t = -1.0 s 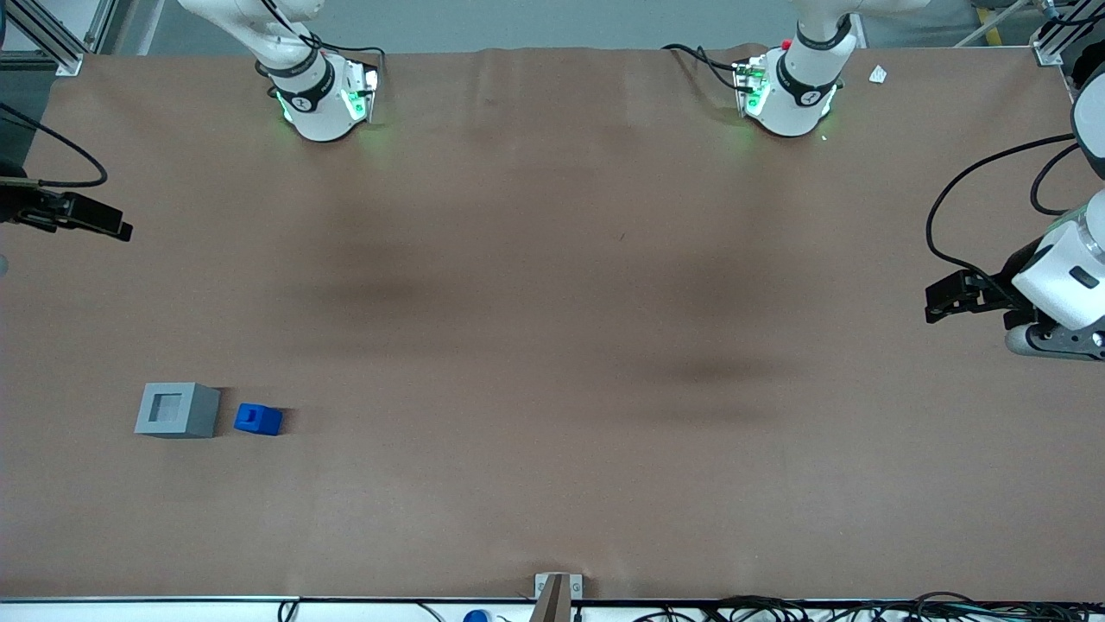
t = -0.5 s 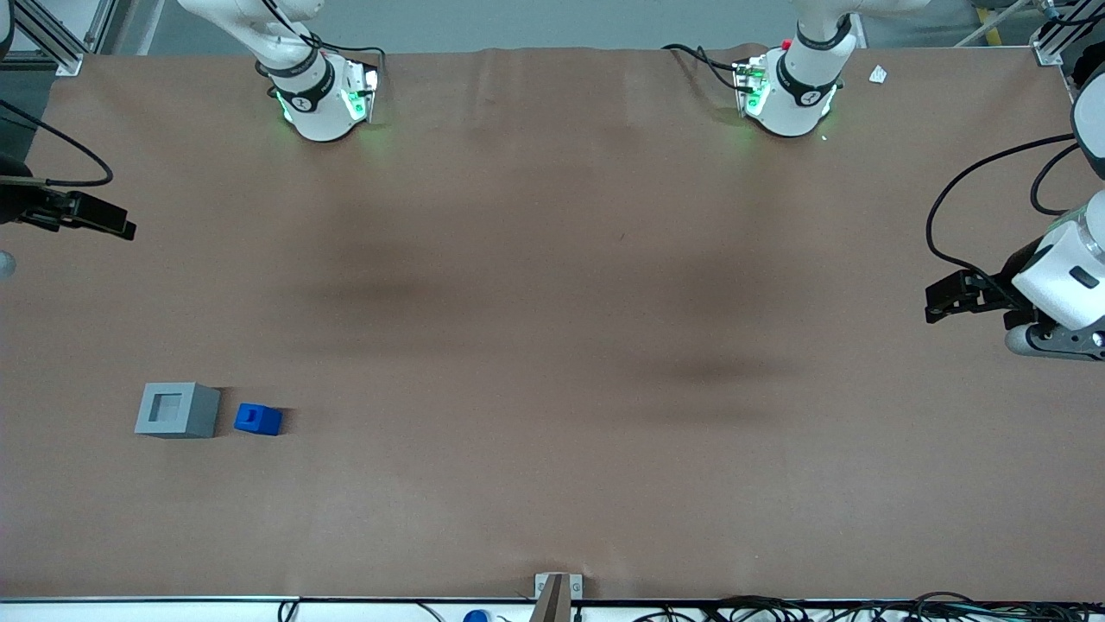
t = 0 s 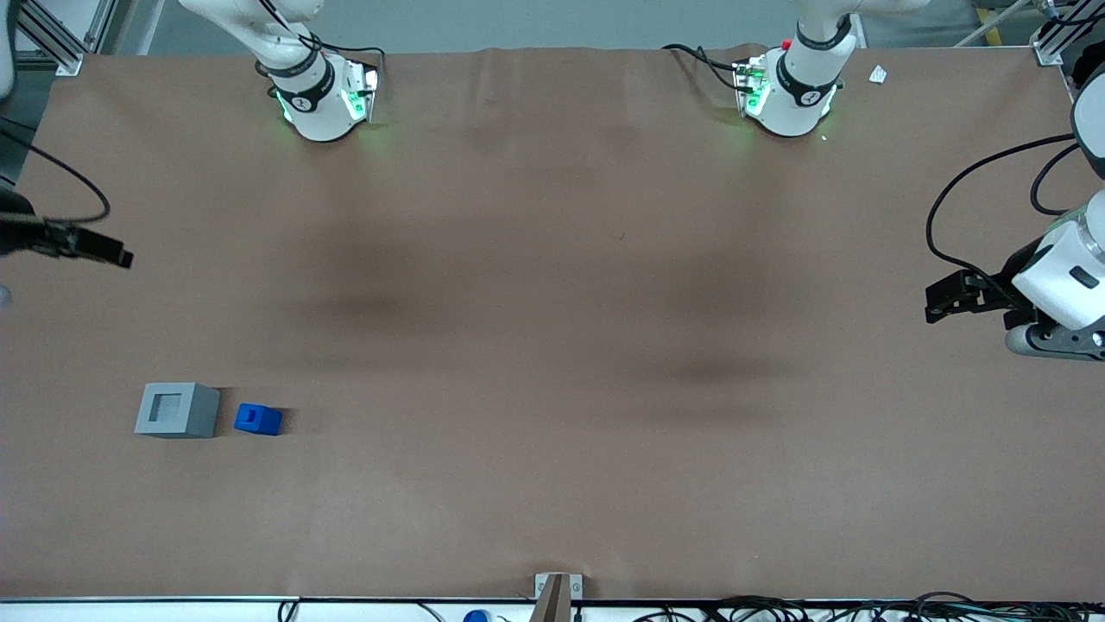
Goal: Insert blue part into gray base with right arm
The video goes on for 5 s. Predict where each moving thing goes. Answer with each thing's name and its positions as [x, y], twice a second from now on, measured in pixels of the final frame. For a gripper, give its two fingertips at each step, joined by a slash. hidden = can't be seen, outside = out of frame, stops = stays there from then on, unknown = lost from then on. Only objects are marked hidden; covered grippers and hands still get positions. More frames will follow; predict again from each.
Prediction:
blue part: [259, 420] [259, 420] [259, 420] [259, 420] [259, 420] [259, 420] [259, 420] [237, 412] [184, 397] [163, 400] [154, 403]
gripper: [64, 249]/[127, 258] [149, 362]/[202, 368] [181, 394]/[230, 401] [209, 409]/[254, 416] [225, 413]/[270, 418] [234, 416]/[271, 420] [239, 416]/[267, 420] [231, 412]/[255, 414] [137, 385]/[165, 383] [126, 399]/[152, 397] [130, 407]/[156, 405]

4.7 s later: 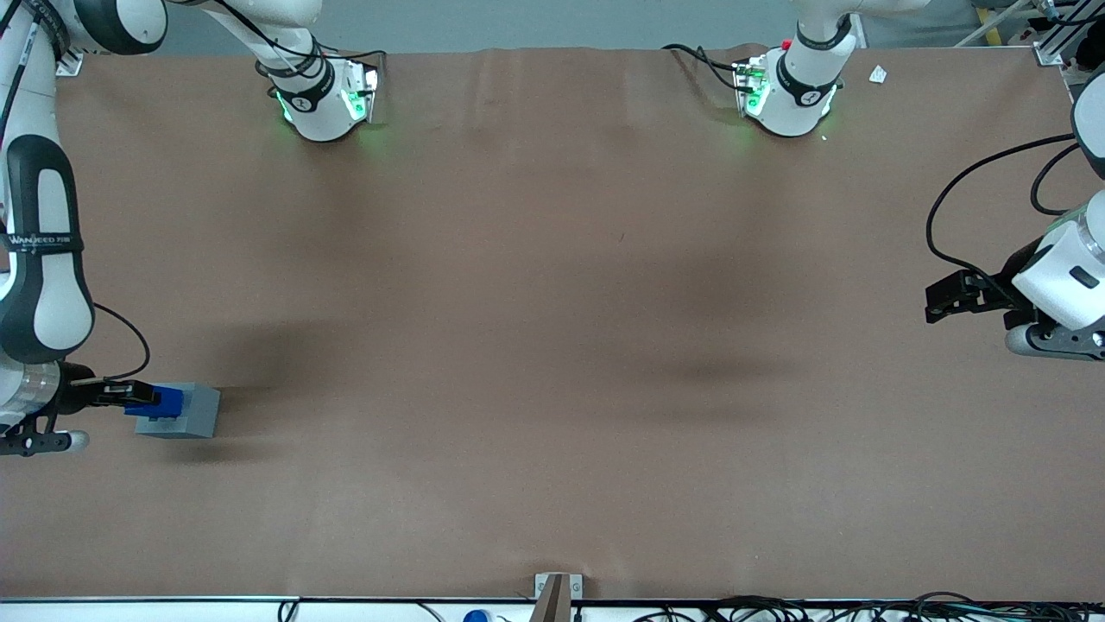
gripper: [134, 401]/[159, 399] [130, 407]/[155, 405] [129, 410]/[154, 409] [126, 411]/[150, 414] [124, 411]/[147, 415] [124, 414]/[148, 417] [123, 415]/[149, 415] [123, 415]/[150, 415] [115, 415]/[161, 415] [70, 367]/[122, 368] [45, 274]/[107, 274]

